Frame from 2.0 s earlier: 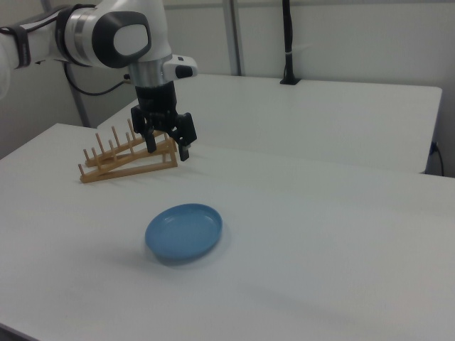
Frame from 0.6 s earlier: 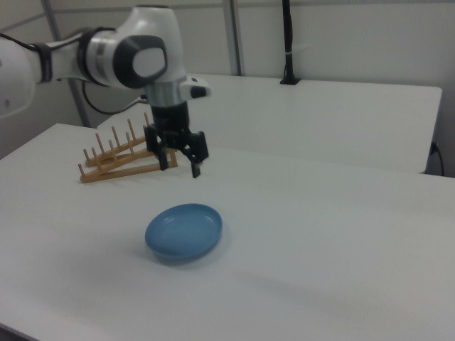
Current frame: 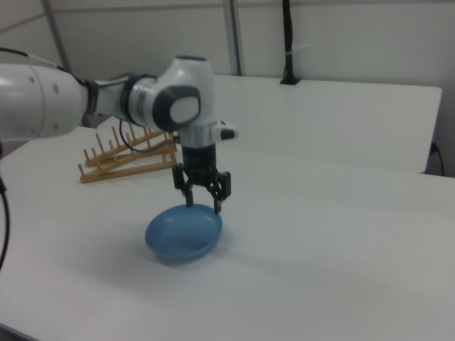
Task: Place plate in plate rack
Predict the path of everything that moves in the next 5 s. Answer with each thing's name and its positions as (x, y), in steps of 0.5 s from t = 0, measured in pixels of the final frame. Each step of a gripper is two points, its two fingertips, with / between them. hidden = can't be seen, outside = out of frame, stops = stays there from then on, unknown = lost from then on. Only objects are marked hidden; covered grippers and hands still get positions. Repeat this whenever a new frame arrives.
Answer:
blue plate: (184, 232) (184, 231) (184, 231) (185, 226) (188, 213) (191, 188) (196, 148) (197, 119) (181, 94) (170, 88) (160, 88)
gripper: (216, 211)/(190, 205) (225, 231)/(201, 225) (224, 239)/(208, 236) (219, 238)/(213, 237) (220, 231)/(215, 230) (219, 175)/(217, 175) (219, 123)/(217, 124) (207, 85)/(205, 87) (188, 54)/(187, 56) (163, 53)/(163, 55) (152, 62)/(152, 63)

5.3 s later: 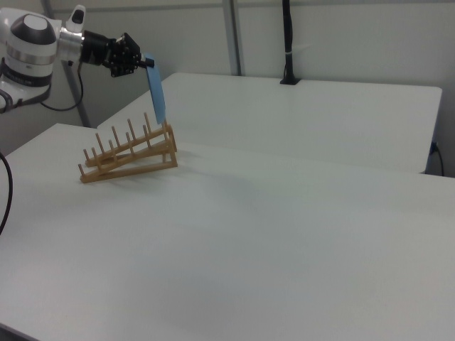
blue plate: (155, 89) (147, 89) (145, 91) (146, 94) (146, 97) (148, 102) (149, 107) (150, 112) (154, 114) stops
gripper: (153, 64)/(152, 65) (147, 67)/(146, 69) (139, 75)/(138, 77) (140, 76)/(139, 77) (143, 77)/(142, 78) (148, 88)/(148, 89) (148, 91)/(147, 92) (148, 97)/(147, 98) (149, 94)/(145, 100) (137, 89)/(131, 93) (127, 112)/(112, 108)

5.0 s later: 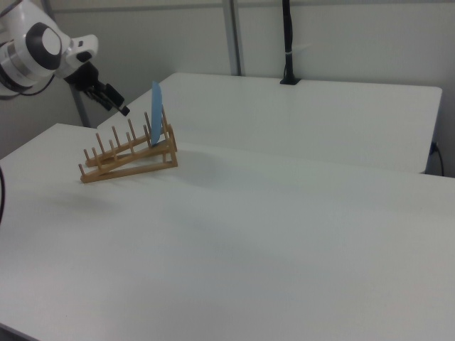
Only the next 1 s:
gripper: (127, 112)/(113, 107) (127, 132)/(104, 125) (169, 143)/(143, 135)

